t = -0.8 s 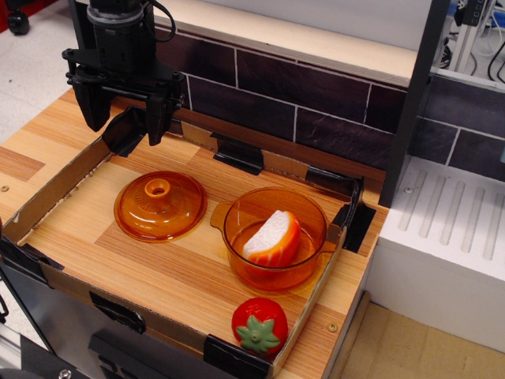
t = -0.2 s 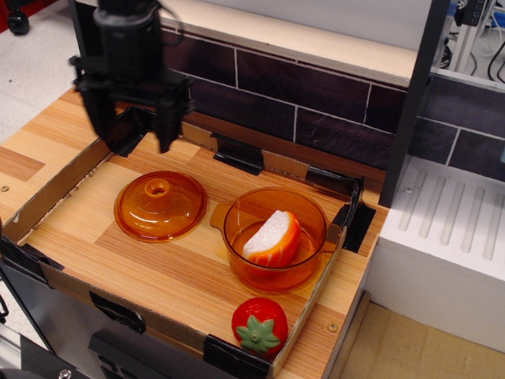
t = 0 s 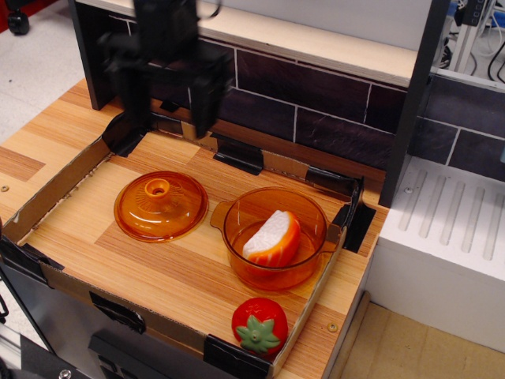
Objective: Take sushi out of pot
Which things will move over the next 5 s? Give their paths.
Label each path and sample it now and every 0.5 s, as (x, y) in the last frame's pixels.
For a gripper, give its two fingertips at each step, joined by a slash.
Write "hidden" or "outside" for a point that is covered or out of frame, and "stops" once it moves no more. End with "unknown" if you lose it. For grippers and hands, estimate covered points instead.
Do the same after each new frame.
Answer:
orange and white salmon sushi: (272, 240) (272, 240) (272, 240) (272, 240) (274, 242) (275, 242) (271, 220) (238, 175) (164, 220) (126, 251) (113, 255)
black robot gripper: (137, 120)/(200, 137) (197, 149)/(258, 170) (238, 179)/(296, 204) (248, 209)/(304, 237) (250, 230)/(305, 258) (252, 240)/(298, 265) (249, 215)/(294, 236) (217, 168)/(263, 188) (152, 208)/(183, 235) (118, 241)/(136, 273) (106, 244)/(121, 277)

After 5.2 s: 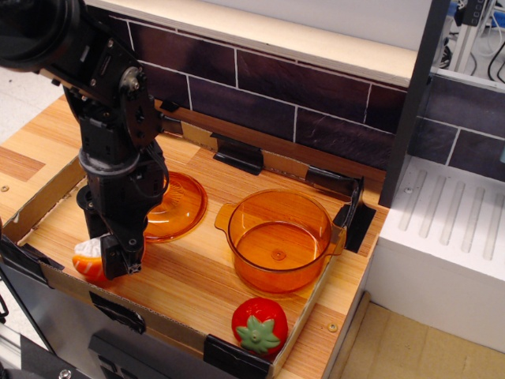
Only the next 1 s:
black robot gripper: (101, 245)/(115, 278) (98, 215)/(127, 257) (89, 140)/(133, 168)

